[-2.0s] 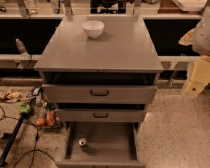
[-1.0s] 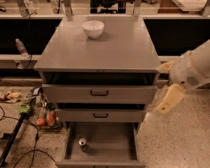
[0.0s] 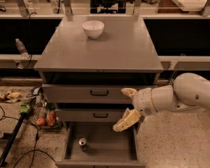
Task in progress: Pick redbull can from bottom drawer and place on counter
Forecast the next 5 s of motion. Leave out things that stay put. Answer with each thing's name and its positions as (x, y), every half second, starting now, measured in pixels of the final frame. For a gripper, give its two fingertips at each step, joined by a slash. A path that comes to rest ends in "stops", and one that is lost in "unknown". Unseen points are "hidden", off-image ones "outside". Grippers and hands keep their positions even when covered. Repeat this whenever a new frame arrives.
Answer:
robot gripper: (122, 91)/(115, 129) (118, 101)/(110, 137) (115, 112)/(106, 145) (112, 120)/(102, 151) (110, 122)/(99, 151) (108, 125)/(97, 153) (103, 127)/(94, 155) (97, 129)/(89, 155) (92, 132)/(84, 157) (89, 133)/(81, 155) (86, 134)/(78, 154)

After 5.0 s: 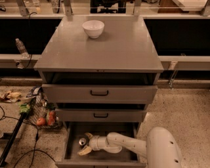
Red Bull can: (83, 144) (84, 145) (90, 142) (103, 139) (122, 141) (131, 131) (133, 129) (133, 119) (134, 105) (131, 82) (131, 71)
robot gripper: (86, 134)/(78, 154) (80, 138)/(78, 148) (86, 136)/(84, 143) (99, 133)/(97, 139) (118, 134)/(116, 141) (128, 123)/(126, 130) (130, 120)/(128, 127) (128, 110)/(127, 119) (126, 96)/(125, 106) (121, 72)/(121, 83) (120, 61)/(120, 72)

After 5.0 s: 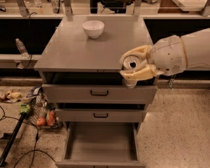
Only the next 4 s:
Red Bull can: (131, 71) (129, 55) (119, 43) (115, 34) (113, 34) (114, 37) (114, 41) (116, 41) (116, 41)
robot gripper: (120, 61)/(120, 72) (120, 45)/(120, 54) (111, 33)/(111, 40) (108, 24)/(107, 31) (107, 24)/(106, 30) (107, 27)/(107, 33) (108, 30)/(107, 36) (113, 25)/(110, 42) (123, 19)/(118, 42)

